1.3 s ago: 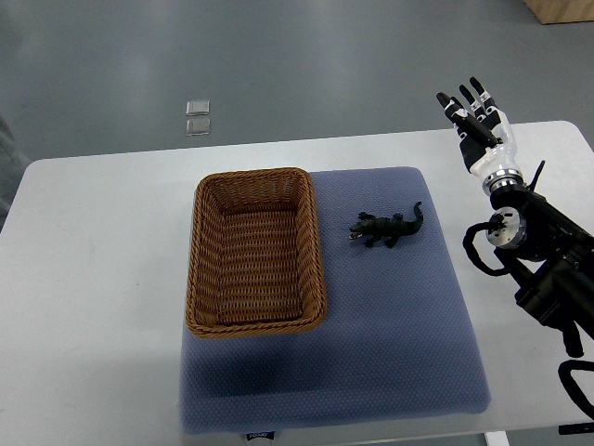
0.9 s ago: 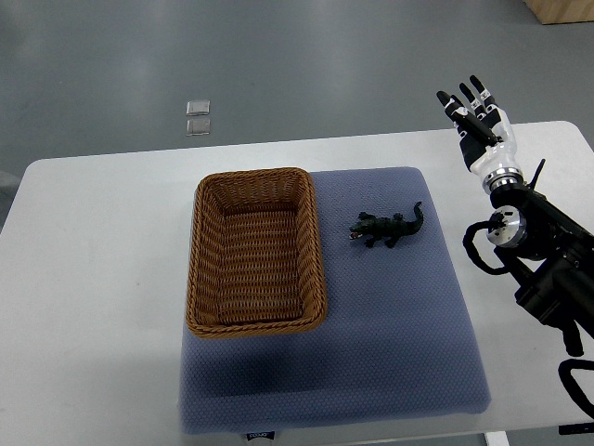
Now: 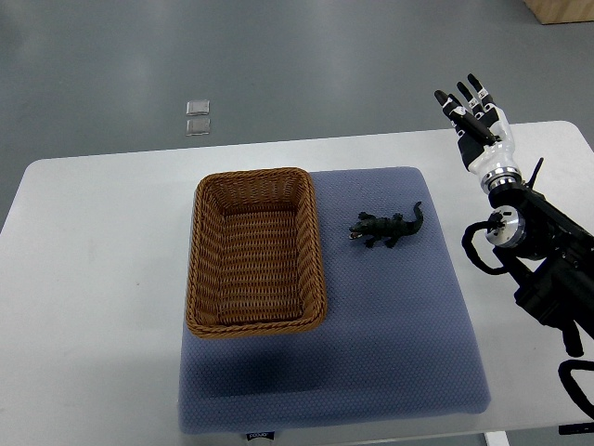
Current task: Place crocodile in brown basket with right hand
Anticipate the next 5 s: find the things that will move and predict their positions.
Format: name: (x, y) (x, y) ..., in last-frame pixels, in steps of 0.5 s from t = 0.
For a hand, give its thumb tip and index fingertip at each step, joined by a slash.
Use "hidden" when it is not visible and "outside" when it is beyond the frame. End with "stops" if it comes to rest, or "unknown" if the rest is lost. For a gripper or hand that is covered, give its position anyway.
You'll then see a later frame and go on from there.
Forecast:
dark green toy crocodile: (386, 227) (386, 227) (386, 227) (386, 227) (386, 227) (386, 227) (385, 230) (384, 231) (391, 218) (391, 188) (337, 173)
right robot hand: (437, 93)/(470, 76) (413, 99)/(435, 52) (383, 174)/(353, 108) (407, 231)/(346, 191) (407, 238)/(353, 202) (407, 244)/(361, 214) (404, 247)/(363, 221) (403, 245)/(363, 221) (411, 234)/(370, 209) (411, 204)/(372, 177) (358, 187)/(318, 160)

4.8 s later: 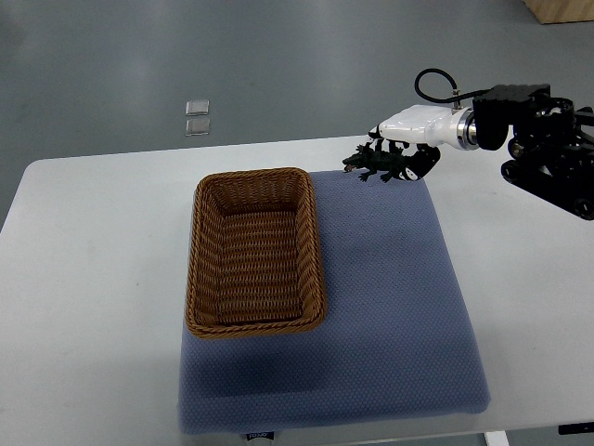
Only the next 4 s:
dark green toy crocodile: (382, 162) (269, 191) (263, 219) (257, 247) (260, 256) stops
right robot hand: (402, 177)/(364, 149) (293, 203)/(250, 177) (286, 231)/(242, 206) (279, 258)/(235, 236) (285, 260)/(234, 236) (279, 205)/(225, 160) (304, 134)/(293, 71) (382, 96)/(404, 55) (401, 103)/(426, 76)

